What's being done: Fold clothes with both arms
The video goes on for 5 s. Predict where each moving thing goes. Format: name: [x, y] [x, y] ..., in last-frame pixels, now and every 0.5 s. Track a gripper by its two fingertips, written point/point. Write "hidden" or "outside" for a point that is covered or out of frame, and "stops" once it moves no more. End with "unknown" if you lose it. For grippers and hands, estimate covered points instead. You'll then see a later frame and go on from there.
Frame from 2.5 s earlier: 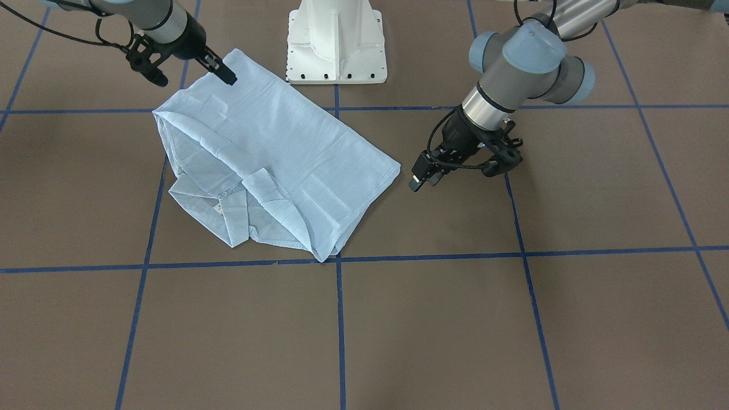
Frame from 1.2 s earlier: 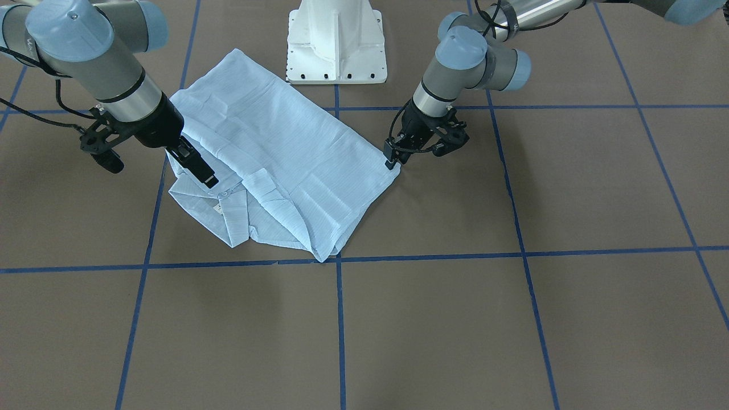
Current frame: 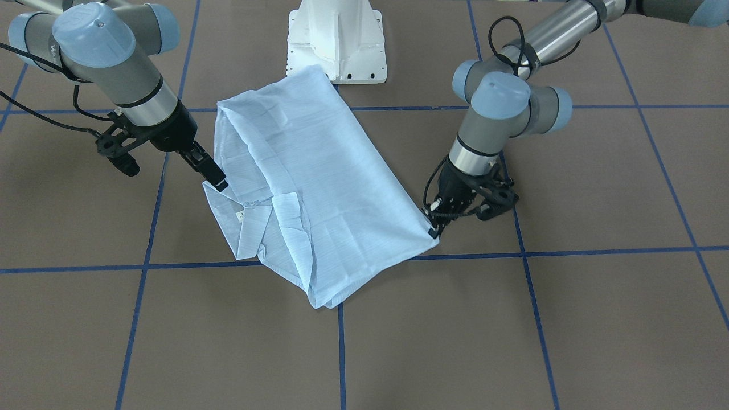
light blue shirt: [312, 194] [330, 212] [346, 229] stops
robot's left gripper: [434, 241]/[434, 241] [447, 317]/[446, 317] [454, 314]/[438, 323] [489, 274]/[474, 280] [497, 267]/[482, 273] [497, 267]/[482, 273] [497, 267]/[482, 273] [499, 267]/[485, 273] [503, 268]/[489, 274] [507, 269]/[493, 275] [509, 269]/[495, 275]
robot's right gripper: [224, 188]/[200, 165] [244, 184]/[218, 164] [286, 174]/[256, 162] [309, 145]/[272, 144] [315, 132]/[280, 139] [303, 141]/[268, 149] [263, 145]/[226, 153] [243, 145]/[204, 153] [283, 139]/[245, 136] [305, 124]/[281, 108] [308, 126]/[293, 108]

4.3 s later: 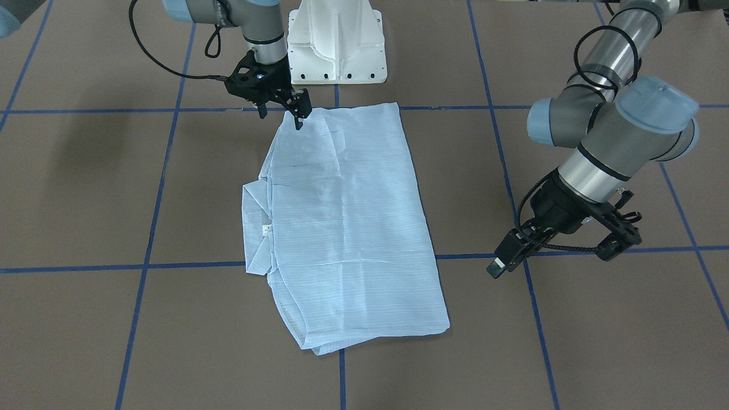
robot's right gripper: [299, 128]/[267, 118] [307, 123]/[290, 106] [310, 129]/[295, 112] [308, 130]/[293, 112] [306, 130]/[292, 113] [303, 126]/[299, 121] [301, 122]/[301, 121] [302, 126]/[293, 114] [301, 126]/[291, 113] [301, 125]/[293, 115] [298, 121]/[298, 121]

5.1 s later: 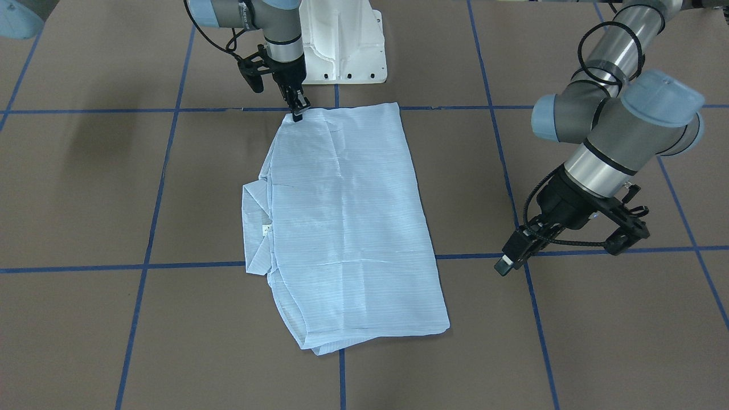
robot's left gripper: [512, 267]/[499, 272] [513, 259]/[501, 264] [478, 213]/[468, 219] [425, 154]/[416, 160] [403, 120]/[394, 127] [402, 108]/[393, 115] [400, 105]/[391, 112] [398, 105]/[390, 111] [396, 106]/[392, 110] [391, 104]/[391, 104] [384, 76]/[384, 76]
robot's right gripper: [298, 121]/[298, 121] [297, 124]/[297, 124] [297, 119]/[297, 119] [298, 116]/[298, 116] [298, 116]/[298, 116] [298, 117]/[298, 116] [298, 117]/[298, 116] [298, 116]/[298, 116] [298, 116]/[298, 116] [298, 116]/[298, 116] [298, 99]/[297, 99]

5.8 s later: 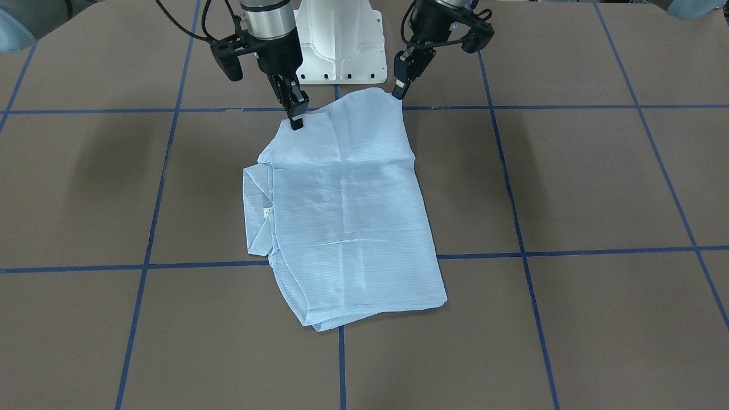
light blue shirt: [346, 215] [348, 241] [352, 252] [355, 261] stops
robot's left gripper: [398, 101]/[398, 101] [423, 178]/[423, 178] [447, 272]/[447, 272] [457, 310]/[457, 310] [465, 318]/[459, 323] [493, 316]/[468, 335] [546, 283]/[508, 288] [706, 256]/[657, 244] outside/[726, 202] outside outside
robot's right gripper: [298, 130]/[298, 130] [311, 203]/[311, 203] [326, 268]/[325, 267] [321, 300]/[320, 300] [321, 322]/[311, 310] [302, 347]/[270, 318] [199, 332]/[156, 312] [34, 308]/outside outside outside outside

